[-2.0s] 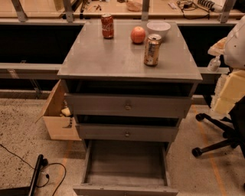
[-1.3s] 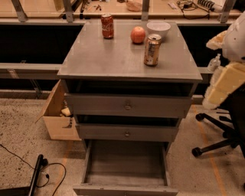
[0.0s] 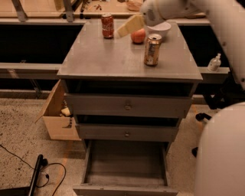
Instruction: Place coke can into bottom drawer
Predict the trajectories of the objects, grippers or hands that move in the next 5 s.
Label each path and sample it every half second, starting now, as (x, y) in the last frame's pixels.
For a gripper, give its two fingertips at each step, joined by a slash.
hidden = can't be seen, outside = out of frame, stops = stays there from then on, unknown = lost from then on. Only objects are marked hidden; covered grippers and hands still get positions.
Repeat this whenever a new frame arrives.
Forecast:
red coke can: (108, 26) (108, 26) (108, 26) (108, 26) (108, 26) (108, 26) (108, 26) (107, 25) (104, 25) (101, 24) (101, 24)
robot gripper: (116, 35)/(133, 9) (112, 34)/(130, 7) (108, 33)/(127, 5) (98, 32)/(122, 7) (91, 32)/(114, 16) (89, 31)/(112, 18) (91, 31)/(110, 21) (90, 31)/(108, 21) (92, 29)/(106, 21) (93, 27)/(103, 21) (94, 27)/(102, 21)

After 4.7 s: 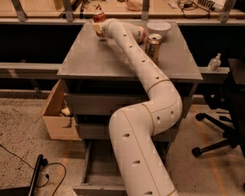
red coke can: (100, 24) (101, 24) (101, 25) (103, 21) (104, 17) (107, 14) (114, 15) (118, 31) (118, 62) (118, 88) (117, 113)
robot gripper: (93, 26)/(102, 21) (94, 27)/(101, 21) (95, 27)/(100, 21) (95, 22)/(101, 18) (96, 18)/(101, 15) (98, 15)/(104, 12) (103, 12)/(109, 12) (106, 27)/(113, 27) (107, 59)/(114, 60) (107, 84)/(114, 87) (108, 108)/(114, 114)

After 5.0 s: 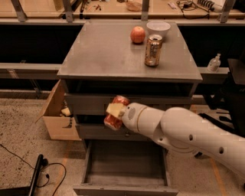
red coke can: (117, 113) (114, 137) (114, 145) (116, 145) (118, 149) (119, 157) (120, 160) (121, 159) (118, 159) (116, 161) (119, 162)
robot gripper: (108, 108)/(114, 114) (106, 132)/(112, 138) (107, 140)/(113, 146) (109, 140)/(116, 147) (112, 143)/(122, 153) (113, 151)/(124, 161) (115, 155)/(125, 163) (115, 155)/(125, 162) (113, 154)/(125, 162) (109, 154)/(125, 162) (112, 158)/(126, 166)

